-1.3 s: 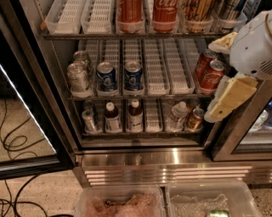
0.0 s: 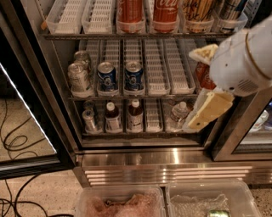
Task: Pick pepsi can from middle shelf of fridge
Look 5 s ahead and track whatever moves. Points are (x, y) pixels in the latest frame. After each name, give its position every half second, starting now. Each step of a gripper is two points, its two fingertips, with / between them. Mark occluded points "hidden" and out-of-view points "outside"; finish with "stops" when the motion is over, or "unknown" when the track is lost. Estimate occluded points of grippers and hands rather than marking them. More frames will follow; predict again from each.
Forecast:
robot gripper: (190, 54)/(184, 128) (171, 75)/(154, 146) (160, 75)/(139, 141) (159, 78)/(136, 140) (158, 81)/(132, 139) (157, 82)/(130, 138) (155, 81)/(127, 135) (154, 79)/(124, 132) (150, 77)/(120, 128) (147, 74)/(118, 123) (148, 69)/(119, 117)

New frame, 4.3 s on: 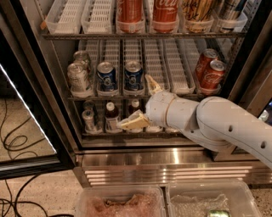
robot gripper: (146, 75)/(117, 125) (148, 71)/(118, 119) (147, 69)/(117, 117) (147, 65)/(118, 112) (145, 63)/(116, 109) (144, 65)/(112, 109) (144, 67)/(110, 109) (151, 67)/(115, 104) (155, 65)/(117, 100) (153, 65)/(115, 100) (151, 65)/(113, 99)

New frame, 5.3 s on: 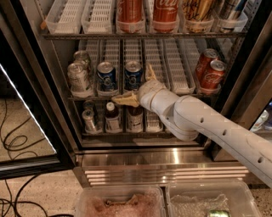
blue pepsi can: (133, 77) (133, 77) (133, 77) (132, 78) (130, 78) (130, 77) (130, 74) (131, 72) (131, 68) (139, 69) (145, 70)
robot gripper: (149, 65)/(112, 99) (150, 63)/(116, 94) (144, 66)/(118, 91) (142, 68)/(118, 89) (141, 68)/(119, 86) (141, 68)/(120, 84) (141, 66)/(120, 80) (142, 64)/(120, 76) (142, 61)/(119, 72) (150, 59)/(128, 73) (155, 58)/(135, 77)

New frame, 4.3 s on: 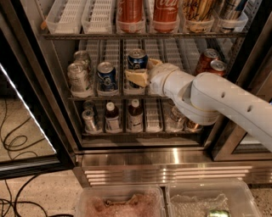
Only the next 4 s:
blue pepsi can: (137, 68) (143, 70) (151, 73) (156, 77) (152, 82) (151, 99) (149, 114) (147, 130) (145, 147)
robot gripper: (148, 60)/(125, 72) (153, 59)/(132, 76) (160, 61)/(140, 79) (164, 65)/(145, 84) (161, 69)/(142, 89) (158, 84)/(140, 108) (156, 100)/(138, 124) (154, 116)/(135, 141) (153, 133)/(132, 159)

